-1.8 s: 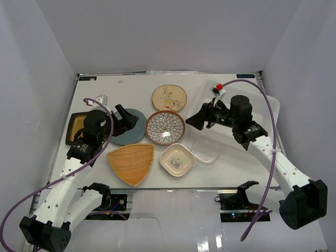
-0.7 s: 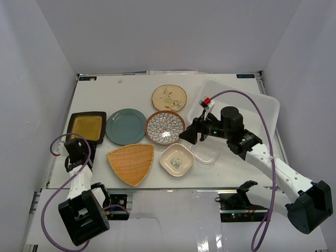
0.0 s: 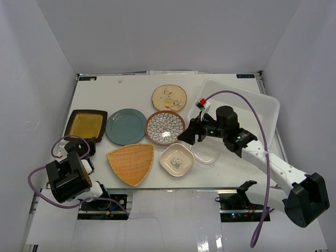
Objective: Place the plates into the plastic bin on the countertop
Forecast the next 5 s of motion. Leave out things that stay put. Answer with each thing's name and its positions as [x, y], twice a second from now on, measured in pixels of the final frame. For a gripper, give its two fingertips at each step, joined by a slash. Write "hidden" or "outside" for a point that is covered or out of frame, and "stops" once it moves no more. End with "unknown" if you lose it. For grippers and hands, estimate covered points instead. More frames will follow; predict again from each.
black and amber square plate: [86, 125] [88, 108] [120, 102] [153, 106] [180, 106] [214, 102] [222, 110] [219, 114] stops
teal round plate: [126, 127] [126, 127] [126, 127] [126, 127] [126, 127] [126, 127] [126, 127] [126, 127] [127, 126] [122, 123] [118, 118]
robot's left gripper: [94, 139]/[94, 138] [84, 123]/[84, 122] [106, 108]/[106, 107] [134, 108]/[134, 108] [141, 110]/[142, 107] [122, 109]/[133, 103] [105, 121]/[115, 112] [103, 136]/[112, 126] [108, 136]/[113, 128] [113, 130]/[113, 130] [103, 125]/[103, 125]
robot's right gripper: [177, 137]/[184, 131] [171, 134]/[179, 128] [162, 112]/[172, 107] [172, 101]/[182, 102] [179, 104]/[179, 104] [237, 94]/[238, 94] [234, 109]/[237, 111] [233, 93]/[245, 100] [206, 104]/[217, 106] [182, 117]/[191, 116] [160, 125]/[170, 123]

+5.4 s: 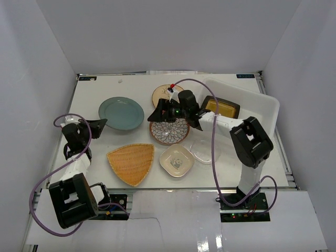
teal round plate: [121, 113] [133, 109] [158, 103] [216, 103] [227, 112] [225, 116] stops
brown-rimmed petal pattern plate: [170, 127] [170, 127] [170, 127] [170, 127] [170, 127] [168, 120] [165, 108] [169, 102] [183, 104] [222, 103] [222, 111]
robot's left gripper: [106, 119]/[106, 119] [113, 115]/[113, 115] [125, 114]/[126, 111] [142, 114]/[149, 108] [149, 125]/[157, 120] [155, 126]/[155, 126] [149, 112]/[149, 112] [152, 104]/[152, 104] [160, 106]/[166, 104] [150, 102]/[160, 97] [152, 104]/[159, 100]
robot's right gripper: [148, 119]/[158, 119] [145, 110]/[154, 113] [161, 102]/[161, 102] [239, 96]/[240, 97] [238, 113]/[239, 115] [238, 110]/[248, 119] [215, 109]/[227, 112] [189, 107]/[199, 106] [197, 104]/[197, 104] [237, 109]/[238, 109] [233, 109]/[245, 118]

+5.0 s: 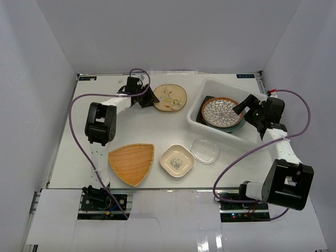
beige round bird plate: [169, 98] [162, 101] [160, 106] [168, 110] [192, 105] [225, 103] [223, 112] stops
triangular wicker plate: [132, 163] [132, 163] [132, 163] [132, 163] [132, 163] [132, 163] [132, 163] [132, 163] [131, 163] [139, 149] [198, 95]
robot's left gripper: [153, 104]/[158, 101] [153, 102]/[153, 102] [137, 96]/[137, 96] [146, 113]/[147, 112] [145, 115]/[153, 113] [151, 130]/[160, 136] [143, 127]/[155, 134] [115, 121]/[132, 120] [112, 121]/[129, 119] [127, 113]/[142, 116] [144, 139]/[156, 139]
robot's right gripper: [234, 108]/[246, 117] [222, 105]/[236, 110] [182, 104]/[194, 103] [182, 108]/[183, 108] [215, 100]/[215, 101] [241, 106]/[242, 107] [236, 104]/[247, 114] [166, 130]/[176, 127] [147, 151]/[156, 147] [142, 140]/[143, 139] [224, 94]/[225, 95]

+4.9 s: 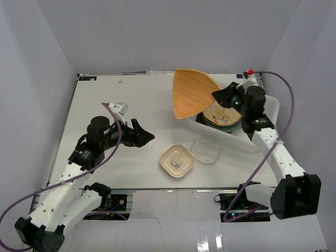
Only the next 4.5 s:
triangular wicker plate: [194, 93] [217, 104] [221, 106] stops
cream square panda dish: [177, 160] [177, 160] [176, 159] [175, 154] [178, 135] [195, 112] [214, 106] [225, 107] [223, 100] [223, 100]
clear glass dish: [205, 151] [205, 151] [205, 151] [204, 150] [199, 149] [196, 152] [194, 159] [201, 148] [219, 113] [222, 101]
robot's left gripper: [142, 133]/[154, 136] [152, 155]/[165, 154] [158, 157]/[166, 157] [160, 156]/[160, 156] [163, 131]/[163, 131] [179, 109]/[179, 109] [205, 103]/[205, 103] [200, 92]/[217, 97] [147, 100]/[165, 104] [135, 135]/[152, 140]
robot's right gripper: [212, 93]/[213, 93] [240, 109]/[246, 114] [216, 129]/[226, 132] [215, 150]/[221, 154] [208, 149]/[216, 153] [208, 152]/[209, 153] [209, 161]/[209, 161] [212, 145]/[212, 145] [241, 111]/[241, 111] [230, 97]/[242, 106]

